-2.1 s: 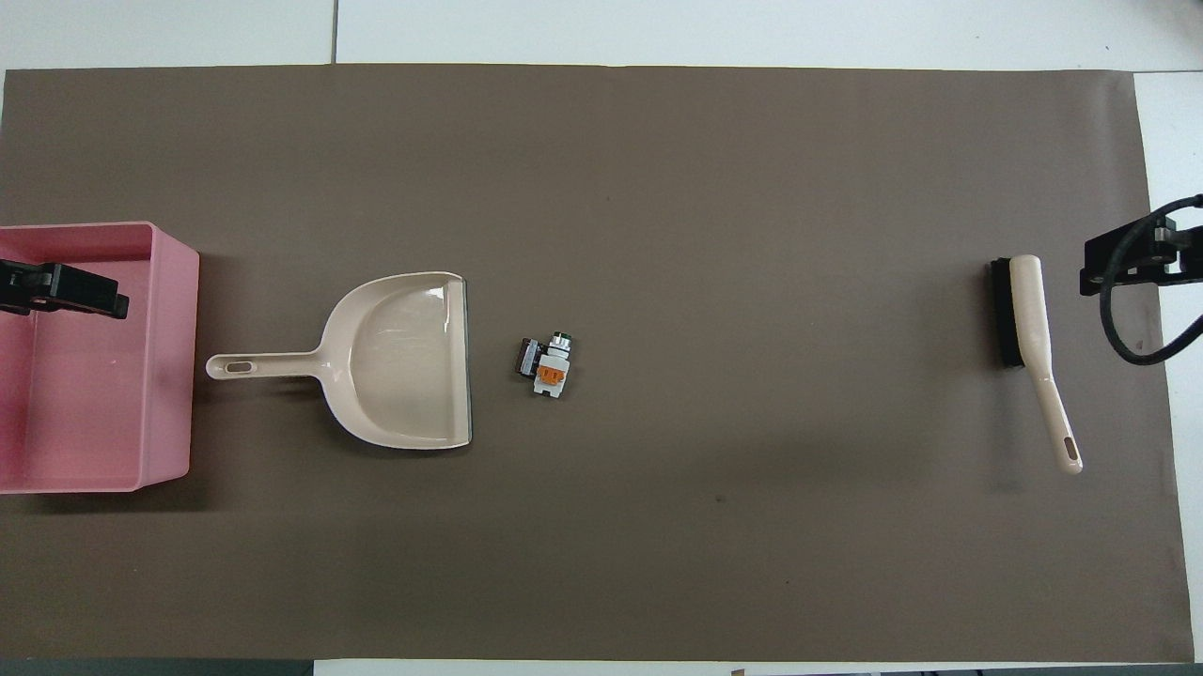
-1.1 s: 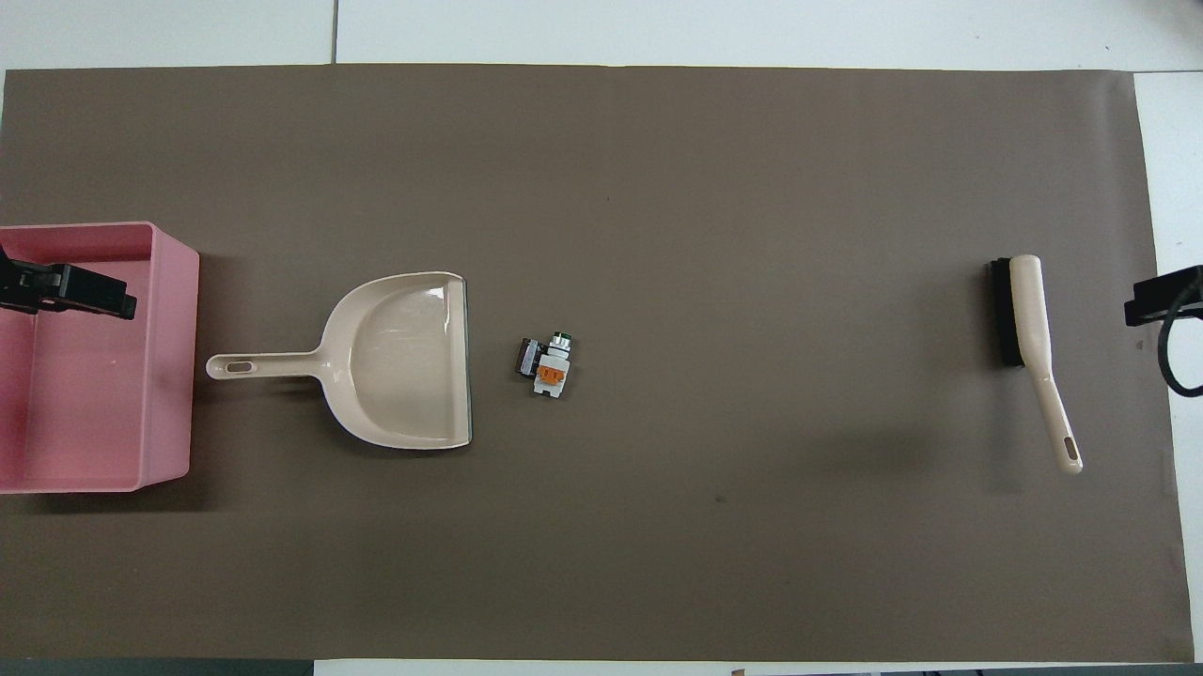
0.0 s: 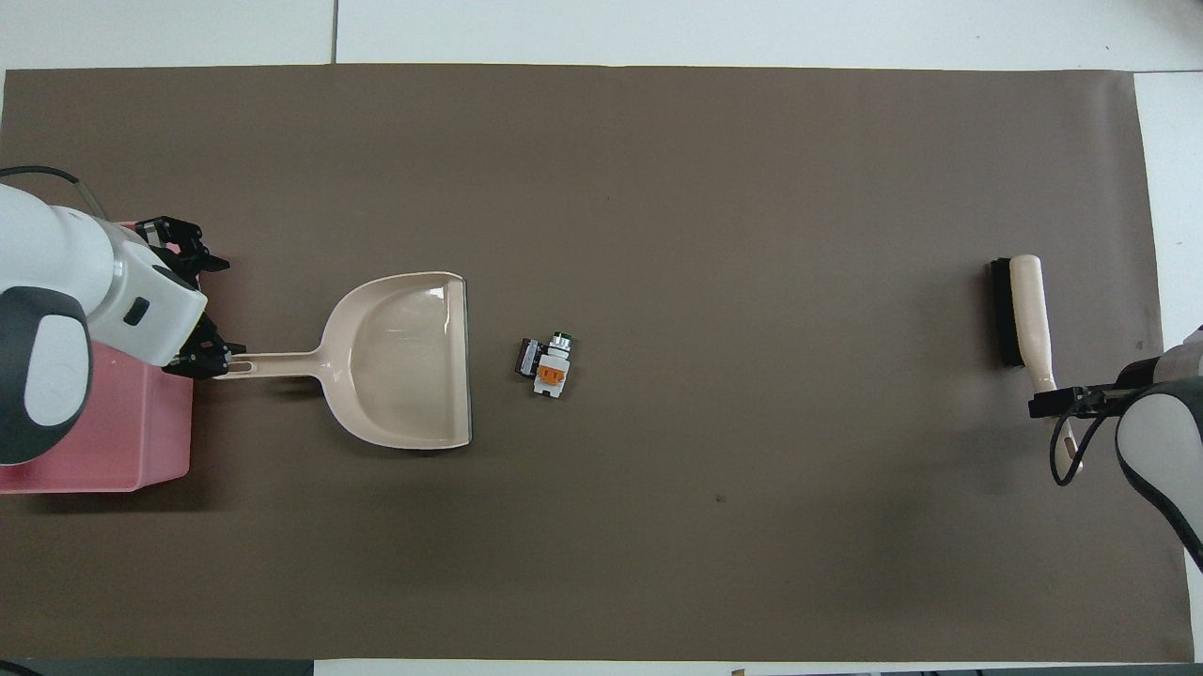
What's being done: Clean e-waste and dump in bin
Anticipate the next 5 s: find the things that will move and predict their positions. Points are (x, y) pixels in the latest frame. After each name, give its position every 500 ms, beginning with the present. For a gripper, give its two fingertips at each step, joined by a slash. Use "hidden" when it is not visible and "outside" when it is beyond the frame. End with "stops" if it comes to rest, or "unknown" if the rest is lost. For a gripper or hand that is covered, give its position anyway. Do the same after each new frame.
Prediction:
beige hand brush with black bristles: (1030, 346) (1030, 346) (1030, 346) (1017, 329) (931, 326) (799, 348) (688, 377) (617, 390) (536, 407) (449, 418) (433, 409)
black capacitor: (530, 357) (530, 357) (530, 357) (530, 357) (530, 357) (530, 357) (530, 357) (527, 356) (494, 349) (412, 334) (426, 340)
white, orange and green push-button switch: (553, 366) (553, 366) (553, 366) (553, 366) (553, 366) (553, 366) (553, 366) (549, 369) (508, 382) (419, 396) (413, 393)
robot's left gripper: (232, 343)/(217, 267) (288, 374)/(287, 302) (282, 396)/(279, 328) (286, 391)/(285, 341) (288, 383)/(288, 360) (280, 382)/(281, 359) (288, 385)/(289, 361) stops
robot's right gripper: (1105, 404)/(1036, 406) (1090, 412)/(1029, 413) (1060, 412)/(1040, 413) (1050, 399)/(1030, 400) (975, 388)/(953, 390) (811, 426)/(790, 428) (704, 456)/(684, 458) (627, 451)/(608, 454) (556, 484)/(537, 487) (456, 493)/(435, 494) (434, 483)/(414, 482)

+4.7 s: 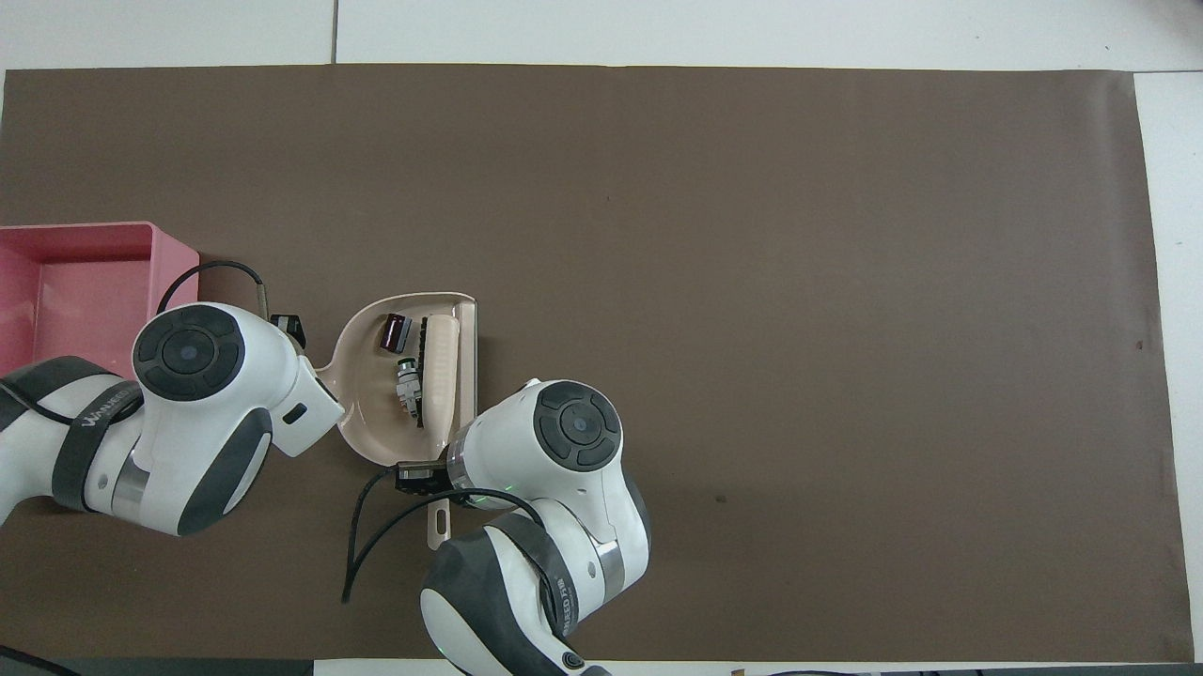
beige dustpan: (391, 381) (393, 381) (412, 385) (431, 385) (408, 364) (333, 306) (211, 268) (78, 283) (18, 304) (4, 321) (4, 320)
beige hand brush with black bristles: (438, 413) (429, 406) (427, 404) (459, 409) (651, 315) (904, 267) (996, 297) (1018, 328) (1015, 341) stops
black capacitor: (395, 332) (444, 344) (463, 354) hidden (387, 338) (321, 289) (200, 254) (64, 268) hidden hidden (45, 324)
white, orange and green push-button switch: (410, 389) (415, 396) hidden (457, 379) (424, 371) (345, 321) (215, 285) (79, 298) (15, 307) hidden (74, 350)
robot's left gripper: (294, 388)/(295, 364) (294, 387)/(296, 363) (319, 395)/(321, 372) (343, 395)/(345, 371) (321, 380)/(322, 356) (242, 332)/(243, 307) (119, 304)/(118, 278) outside outside outside outside
robot's right gripper: (445, 486)/(425, 486) (435, 482)/(414, 482) (434, 481)/(414, 481) (459, 495)/(436, 495) (648, 402)/(625, 399) (925, 341)/(901, 341) (1045, 366)/(1024, 368) (1050, 396)/(1029, 397) (1044, 408)/(1024, 409) (1065, 400)/(1016, 404) (1106, 276)/(1018, 289)

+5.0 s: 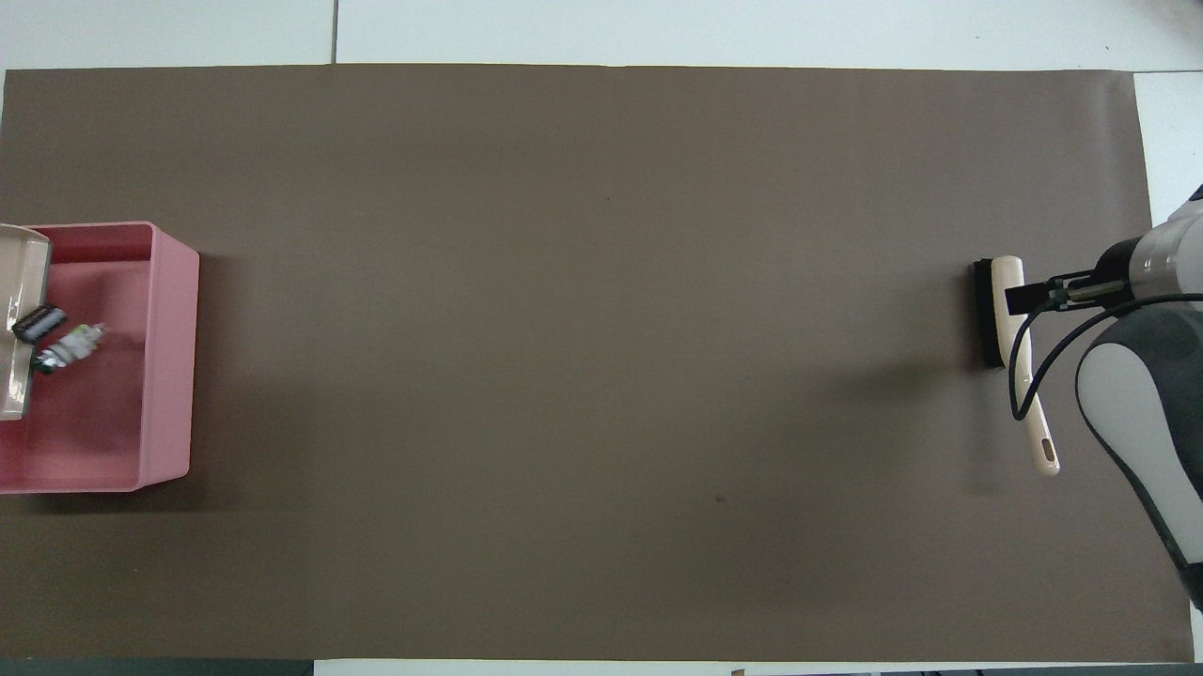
beige dustpan: (4, 323) (2, 286) (7, 297) (52, 301) (162, 318) (281, 338) (310, 349) (347, 353) (368, 355) stops
black capacitor: (39, 323) (109, 333) (95, 342) hidden (34, 366) hidden hidden hidden hidden hidden (34, 366)
white, orange and green push-button switch: (70, 347) (117, 381) (122, 385) hidden (122, 385) (122, 385) hidden hidden hidden hidden (122, 385)
robot's left gripper: outside outside outside outside (31, 311)/(38, 284) (172, 320)/(179, 295) (207, 336)/(213, 312) (264, 349)/(268, 325) (271, 350)/(275, 325) (235, 346)/(243, 273) (136, 310)/(125, 229)
robot's right gripper: (1101, 283)/(1015, 298) outside/(1120, 266) outside/(1125, 269) outside/(1128, 271) outside/(1112, 274) outside/(1112, 275) outside/(1112, 275) outside/(1112, 275) outside/(1112, 275) outside/(1110, 274) outside/(1099, 269)

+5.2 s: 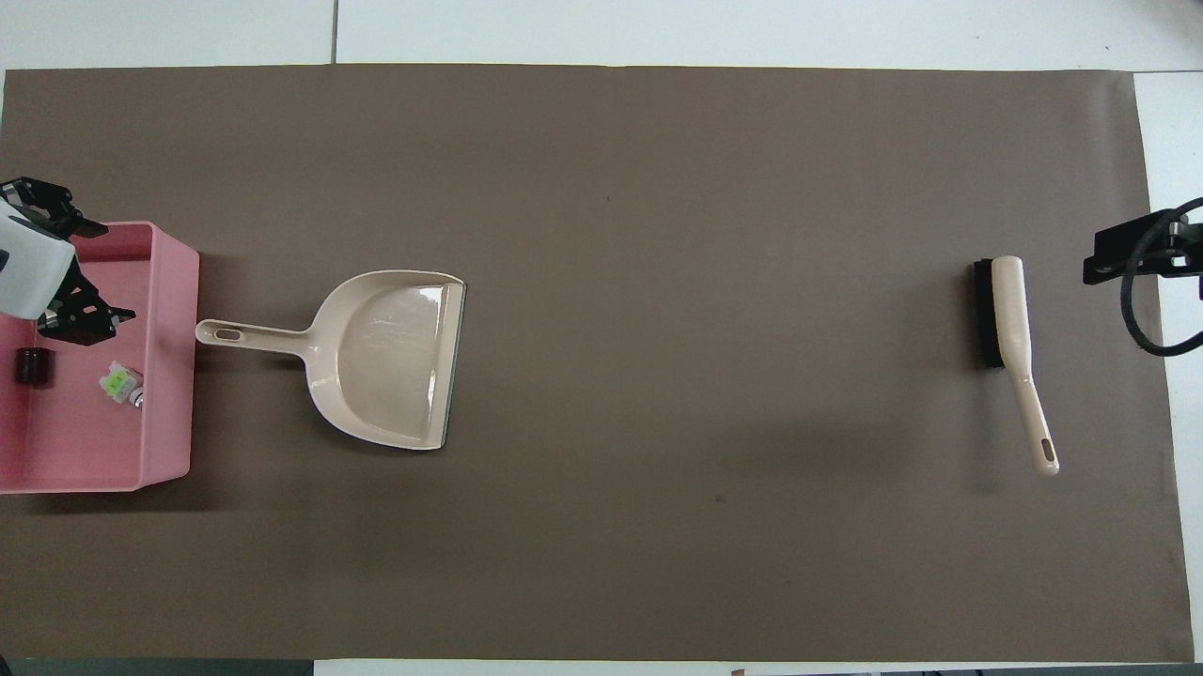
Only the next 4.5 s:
robot's left gripper: (116, 310)/(88, 232) (107, 314)/(38, 264) (68, 320)/outside (71, 324)/outside (76, 326)/outside (76, 326)/outside (74, 305)/outside (89, 280)/outside stops

